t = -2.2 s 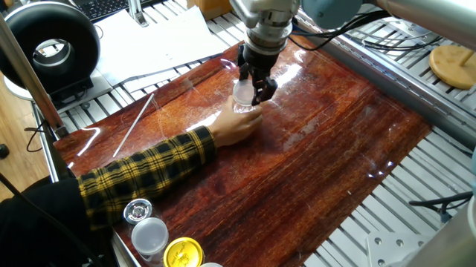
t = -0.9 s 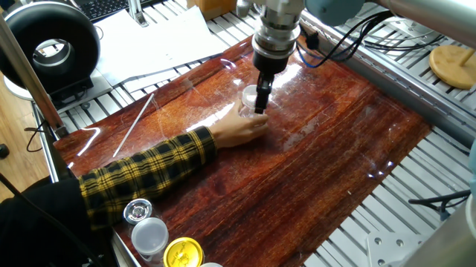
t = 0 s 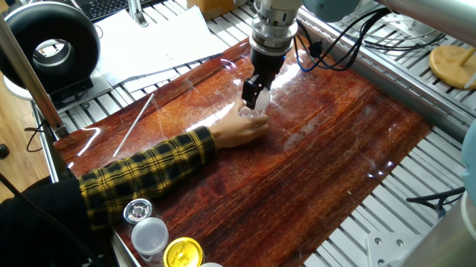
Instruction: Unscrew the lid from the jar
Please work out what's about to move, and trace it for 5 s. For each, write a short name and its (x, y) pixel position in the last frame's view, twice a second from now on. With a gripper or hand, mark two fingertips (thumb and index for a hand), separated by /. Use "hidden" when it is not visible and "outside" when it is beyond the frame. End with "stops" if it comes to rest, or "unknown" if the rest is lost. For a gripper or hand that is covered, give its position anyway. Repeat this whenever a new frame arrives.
gripper: (250, 106)/(264, 91) (251, 104)/(265, 90) (251, 102)/(262, 91) (249, 101)/(255, 88) (253, 102)/(251, 87) (257, 100)/(249, 85) (257, 103)/(244, 82) (259, 109)/(247, 86) (262, 114)/(259, 91) (257, 112)/(267, 94) (251, 109)/(267, 95)

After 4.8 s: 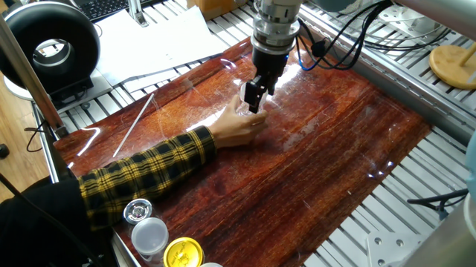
translucent white lid: (253, 93) (255, 94) (255, 94) (254, 93) (251, 90) (246, 86) (241, 83) stops
clear plastic jar: (251, 113) (251, 114) (251, 114) (250, 113) (248, 111) (244, 108) (240, 106) stops
human hand: (237, 95)/(267, 112) (237, 94)/(267, 113) (237, 93)/(267, 113) (237, 93)/(267, 112) (234, 91)/(265, 109) (230, 88)/(260, 107) (227, 85)/(257, 104) stops
gripper: (253, 110)/(267, 95) (248, 108)/(265, 95) (247, 103)/(264, 91) (247, 99)/(263, 88) (248, 95)/(259, 87) (240, 92)/(248, 84) (242, 90)/(246, 79) (247, 91)/(245, 79) (245, 90)/(240, 80) (244, 86)/(236, 76) (250, 84)/(235, 70)

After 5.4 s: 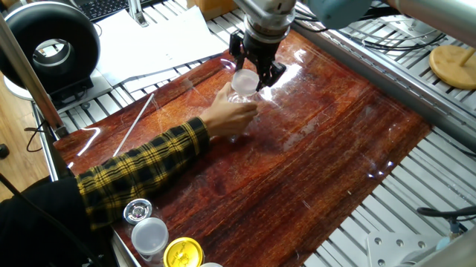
translucent white lid: (245, 82) (249, 87) (251, 91) (248, 89) (250, 90) (251, 90) (251, 90) (251, 89) (250, 87) (247, 84) (244, 80)
human hand: (229, 82)/(257, 105) (233, 89)/(260, 110) (235, 93)/(263, 114) (234, 92)/(263, 112) (234, 92)/(263, 112) (235, 92)/(264, 112) (235, 91)/(264, 111) (234, 91)/(263, 111) (233, 89)/(262, 109) (232, 87)/(260, 108) (229, 89)/(258, 106)
gripper: (255, 86)/(236, 68) (261, 87)/(242, 67) (273, 95)/(262, 73) (260, 104)/(269, 85) (247, 103)/(265, 89) (243, 99)/(262, 87) (242, 97)/(261, 85) (240, 95)/(257, 85) (242, 93)/(254, 85) (243, 89)/(250, 81) (243, 87)/(244, 76)

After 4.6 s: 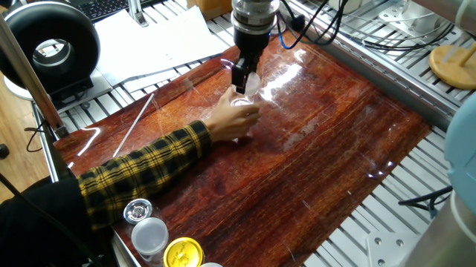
translucent white lid: (247, 84) (243, 79) (250, 74) (266, 73) (282, 82) (288, 96) (285, 109) (279, 118) (277, 121) (277, 129) (277, 129)
clear plastic jar: (242, 107) (241, 105) (242, 106) (243, 106) (244, 107) (239, 107) (210, 112) (202, 115) (196, 113) stops
human hand: (231, 88)/(260, 108) (228, 89)/(258, 106) (230, 89)/(259, 108) (230, 90)/(260, 108) (232, 89)/(261, 108) (226, 90)/(256, 108) (195, 100)/(229, 112) (188, 105)/(221, 110) (176, 107)/(222, 107) (175, 112)/(222, 110) (174, 116)/(211, 118)
gripper: (242, 89)/(248, 79) (244, 86)/(243, 75) (253, 81)/(248, 70) (267, 80)/(263, 69) (281, 87)/(282, 79) (284, 101)/(289, 93) (280, 114)/(286, 107) (271, 122)/(280, 113) (270, 127)/(283, 113) (274, 130)/(286, 112) (277, 127)/(289, 110)

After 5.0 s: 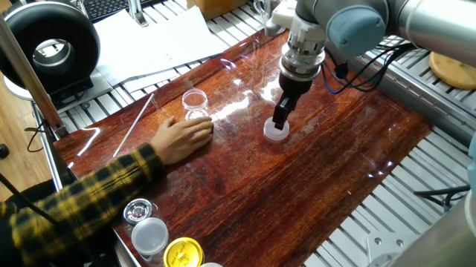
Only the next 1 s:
human hand: (174, 116)/(211, 118) (172, 120)/(209, 132) (176, 127)/(210, 133)

